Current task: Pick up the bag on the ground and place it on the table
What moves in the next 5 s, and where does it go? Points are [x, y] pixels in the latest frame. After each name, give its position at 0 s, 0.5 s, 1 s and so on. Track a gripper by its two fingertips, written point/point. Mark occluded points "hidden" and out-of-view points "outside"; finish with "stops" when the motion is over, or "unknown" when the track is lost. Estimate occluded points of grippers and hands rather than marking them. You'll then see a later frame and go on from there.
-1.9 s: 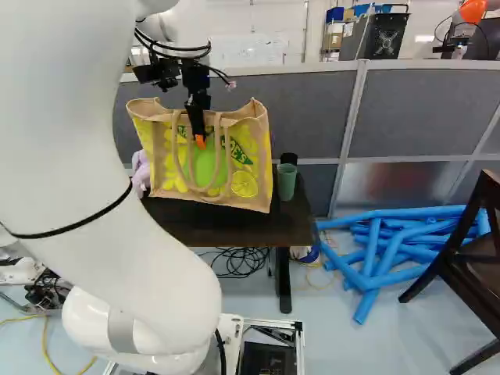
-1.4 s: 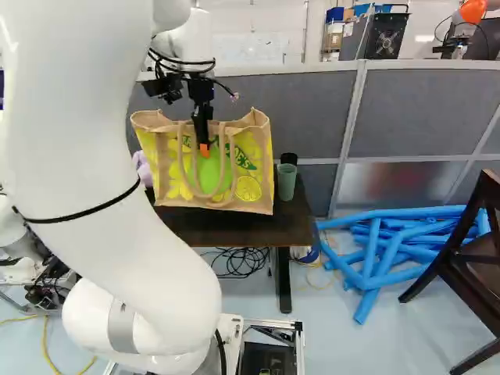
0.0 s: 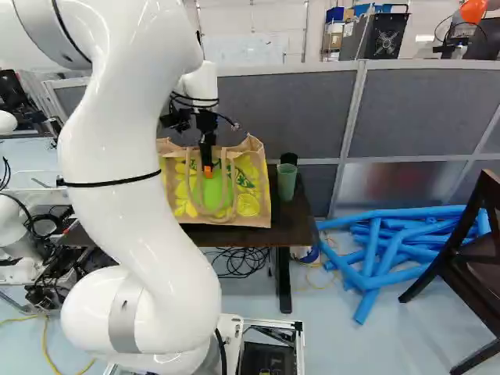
yellow lemon-print tote bag: [207, 182] [208, 188] [208, 191] [208, 191] [208, 191] [208, 191] [208, 191] [208, 191] [210, 187] [220, 178] [227, 170]
black gripper with orange fingertips: [208, 177]/[210, 173] [206, 179]/[211, 173] [203, 180]/[215, 167] [200, 176]/[216, 160] [199, 170]/[215, 154] [197, 161]/[214, 146] [196, 152]/[213, 139] stops

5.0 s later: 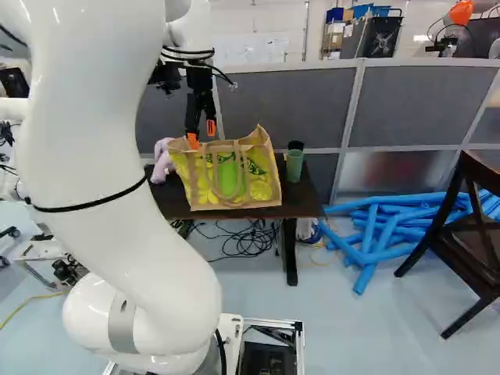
yellow lemon-print tote bag: [227, 170] [233, 162] [238, 155] stops
black gripper with orange fingertips: [194, 150]/[212, 136] [194, 150]/[212, 136] [194, 150]/[212, 136] [194, 150]/[212, 136] [194, 150]/[212, 136] [196, 154]/[216, 139] [199, 158]/[221, 142] [203, 164]/[226, 145] [207, 170]/[234, 148] [209, 175]/[240, 151] [207, 177]/[245, 155]

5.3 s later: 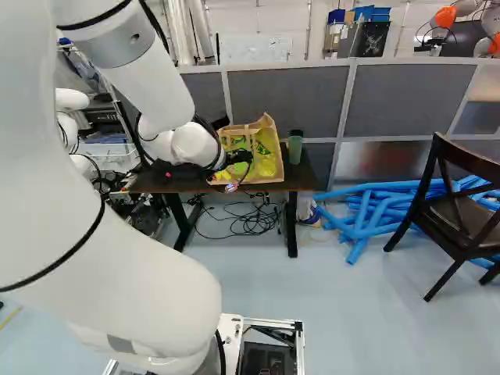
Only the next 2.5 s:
black gripper with orange fingertips: [205, 177]/[248, 158] [201, 176]/[250, 166] [198, 176]/[250, 173] [196, 177]/[251, 178] stops

